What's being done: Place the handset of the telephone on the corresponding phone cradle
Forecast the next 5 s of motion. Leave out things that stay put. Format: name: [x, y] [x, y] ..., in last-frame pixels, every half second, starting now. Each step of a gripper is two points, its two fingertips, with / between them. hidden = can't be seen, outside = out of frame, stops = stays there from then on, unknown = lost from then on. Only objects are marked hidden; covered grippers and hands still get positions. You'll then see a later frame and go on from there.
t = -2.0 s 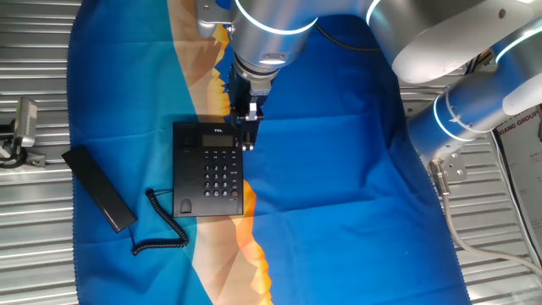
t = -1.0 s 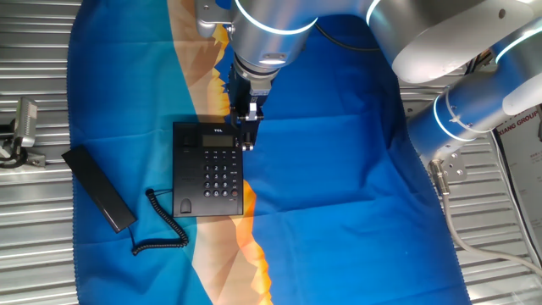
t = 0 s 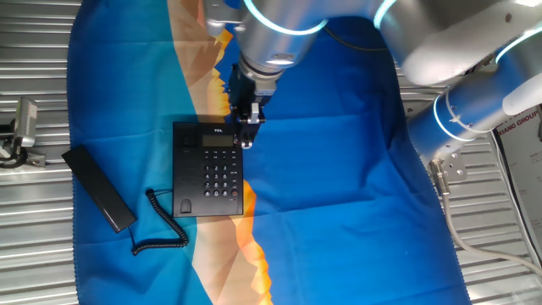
gripper: [240, 142]/[234, 98] [237, 134]/[234, 110] [237, 122]/[237, 122] [235, 122]/[235, 122] [224, 124]/[224, 124] [218, 126]/[218, 126] [219, 125]/[219, 125] [218, 125]/[218, 125] [218, 125]/[218, 125] [204, 129]/[204, 129] [194, 134]/[194, 134]

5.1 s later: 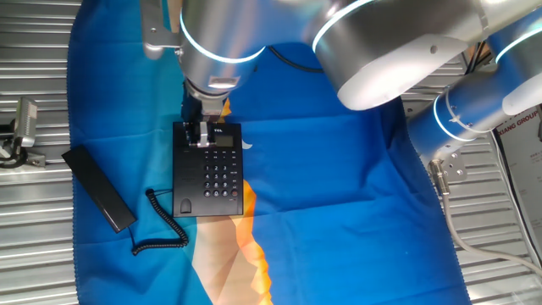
gripper: [193, 135]/[193, 135] [191, 135]/[191, 135] [178, 143]/[178, 143] [174, 148]/[174, 148] [175, 147]/[175, 147] [178, 151]/[178, 151] [176, 152]/[176, 152] stops

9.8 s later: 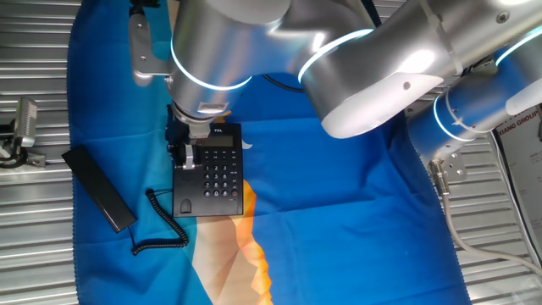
gripper: [176, 156]/[176, 156] [163, 164]/[163, 164] [152, 168]/[152, 168] [132, 166]/[132, 166] [113, 166]/[113, 166] [104, 168]/[104, 168] [96, 170]/[96, 170] [92, 172]/[92, 172] [89, 176]/[89, 176] [88, 180]/[88, 180] [89, 180]/[89, 180]

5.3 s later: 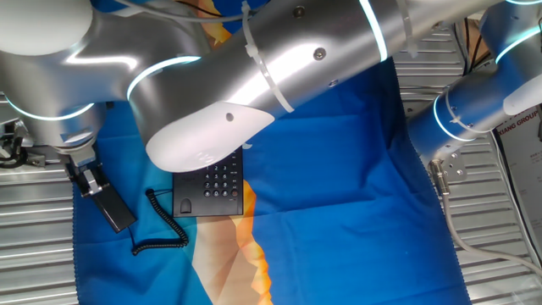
gripper: [89, 181]/[89, 181] [89, 182]/[89, 182] [89, 183]/[89, 183] [92, 183]/[92, 183] [95, 182]/[95, 182] [95, 182]/[95, 182] [96, 182]/[96, 182] [97, 182]/[97, 182] stops

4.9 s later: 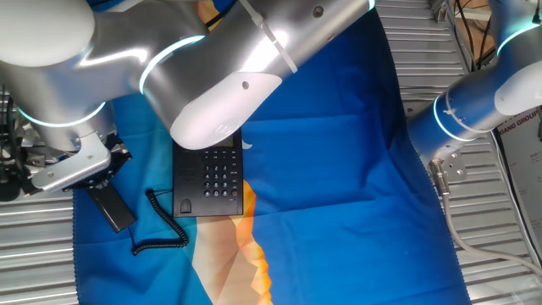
gripper: [101, 184]/[101, 184] [103, 184]/[103, 184] [110, 181]/[92, 190] [115, 179]/[87, 194] [120, 177]/[81, 197] [122, 178]/[83, 196] [124, 180]/[86, 200] [124, 181]/[87, 201] [122, 184]/[92, 199] stops

